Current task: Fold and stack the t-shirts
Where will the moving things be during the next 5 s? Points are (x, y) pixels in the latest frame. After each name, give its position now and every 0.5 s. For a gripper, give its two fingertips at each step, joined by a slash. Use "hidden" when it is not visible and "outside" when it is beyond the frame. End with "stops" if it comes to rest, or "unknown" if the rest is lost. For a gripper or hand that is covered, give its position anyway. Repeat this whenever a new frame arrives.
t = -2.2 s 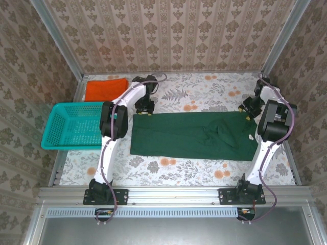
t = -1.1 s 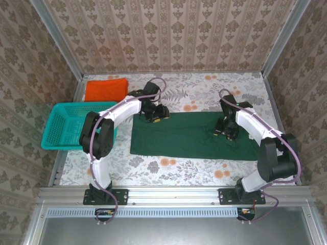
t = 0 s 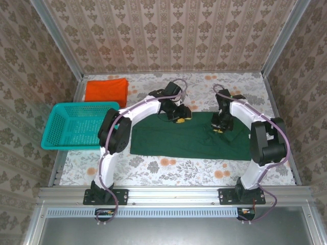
robot's left gripper: (184, 121)/(190, 119) (207, 125)/(212, 121) (211, 127)/(215, 122) (211, 131)/(215, 126) (214, 129)/(214, 128) (212, 128)/(212, 128) (210, 127)/(210, 127) stops
robot's right gripper: (216, 130)/(218, 131) (219, 130)/(221, 132) (218, 132)/(220, 134) (219, 129)/(221, 131) (218, 127)/(221, 131) (232, 138)/(235, 144) (230, 141)/(233, 146) (229, 141)/(232, 144) stops

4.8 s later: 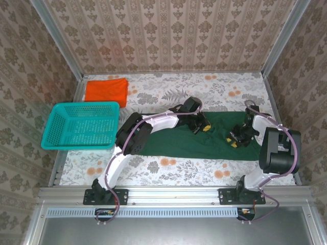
dark green t-shirt: (195, 136) (195, 136) (195, 136) (195, 136) (195, 136) (195, 136) (195, 136) (194, 135) (194, 131) stops
robot's left gripper: (209, 128)/(209, 128) (209, 128)/(209, 128) (205, 128)/(205, 128) (202, 127)/(202, 127) (205, 124)/(205, 123) (177, 123)/(186, 116) (151, 118)/(157, 116) (142, 119)/(148, 118) (135, 116)/(144, 113) (137, 110)/(149, 107) (144, 127)/(157, 130)
robot's right gripper: (228, 141)/(231, 144) (229, 143)/(229, 143) (230, 138)/(230, 138) (236, 136)/(237, 136) (238, 135)/(238, 135) (245, 137)/(250, 145) (241, 118)/(243, 121) (243, 114)/(246, 118) (242, 104)/(248, 110) (234, 103)/(240, 109) (223, 115)/(230, 119)

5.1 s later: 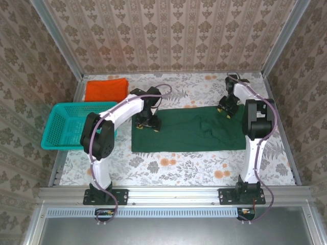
dark green t-shirt: (193, 129) (178, 124) (174, 123) (176, 122) (182, 125) (186, 128) (186, 128) (183, 128) (173, 126) stops
robot's left gripper: (143, 128)/(155, 130) (139, 133)/(151, 136) (148, 142)/(159, 147) (159, 150)/(169, 154) (177, 152)/(187, 156) (191, 155)/(202, 163) (166, 113)/(179, 116) (131, 128)/(145, 124) (127, 129)/(141, 125) (128, 130)/(142, 127) (130, 131)/(143, 129)
robot's right gripper: (221, 112)/(227, 116) (195, 90)/(203, 95) (189, 81)/(199, 87) (211, 74)/(226, 79) (232, 108)/(247, 115) (229, 130)/(237, 141) (219, 104)/(226, 113) (204, 93)/(213, 99) (181, 85)/(191, 91) (182, 76)/(195, 82) (222, 68)/(237, 75)

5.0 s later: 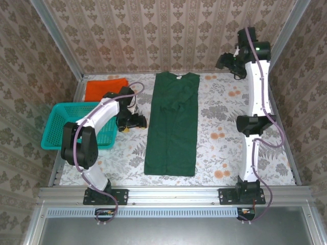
robot's left gripper: (130, 131)/(143, 129) (132, 130)/(145, 129) (138, 149)/(148, 148) (141, 163)/(151, 162) (143, 167)/(151, 166) (143, 169)/(149, 169) (145, 170)/(145, 170) (143, 170)/(143, 170) (143, 170)/(143, 170) (139, 165)/(147, 166) (141, 170)/(146, 169)
robot's right gripper: (219, 68)/(234, 74) (244, 106)/(261, 115) (203, 162)/(211, 166) (188, 166)/(196, 168) (188, 169)/(194, 171) (190, 170)/(197, 172) (194, 172)/(194, 172) (196, 173)/(196, 173) (195, 170)/(201, 174) (195, 170)/(203, 174) (194, 173)/(199, 175)

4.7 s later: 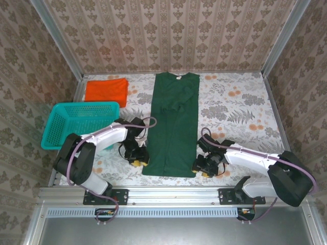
dark green t-shirt: (173, 126) (173, 126) (174, 129) (175, 129) (176, 121) (177, 112) (177, 111) (177, 110) (177, 110) (177, 124) (178, 130)
robot's left gripper: (140, 165)/(146, 165) (144, 171)/(144, 171) (144, 171)/(144, 171) (145, 172)/(145, 172) (151, 142)/(151, 142) (156, 109)/(156, 109) (154, 107)/(155, 106) (145, 104)/(150, 101) (164, 133)/(167, 133) (154, 158)/(158, 158) (155, 146)/(161, 145)
robot's right gripper: (194, 172)/(201, 175) (192, 173)/(195, 174) (192, 175)/(193, 175) (197, 179)/(197, 180) (200, 151)/(201, 151) (198, 117)/(198, 117) (199, 114)/(200, 115) (203, 111)/(207, 118) (191, 136)/(193, 138) (192, 152)/(194, 153) (195, 151)/(200, 154)

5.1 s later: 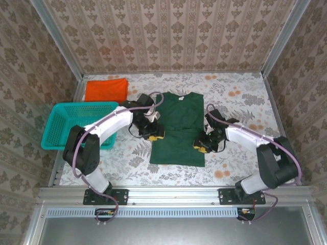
robot's left gripper: (157, 139)/(162, 138) (157, 131)/(164, 128) (157, 121)/(164, 117) (180, 127)/(182, 126) (170, 132)/(173, 132) (166, 127)/(172, 126) (150, 119)/(160, 115) (151, 159)/(159, 157) (152, 160)/(159, 159) (154, 161)/(158, 161) (157, 159)/(157, 159)
robot's right gripper: (195, 148)/(199, 150) (197, 133)/(201, 136) (199, 125)/(202, 128) (184, 127)/(186, 129) (183, 129)/(186, 132) (188, 125)/(192, 132) (202, 122)/(208, 131) (208, 160)/(215, 166) (205, 164)/(211, 168) (206, 163)/(210, 166) (208, 163)/(208, 164)

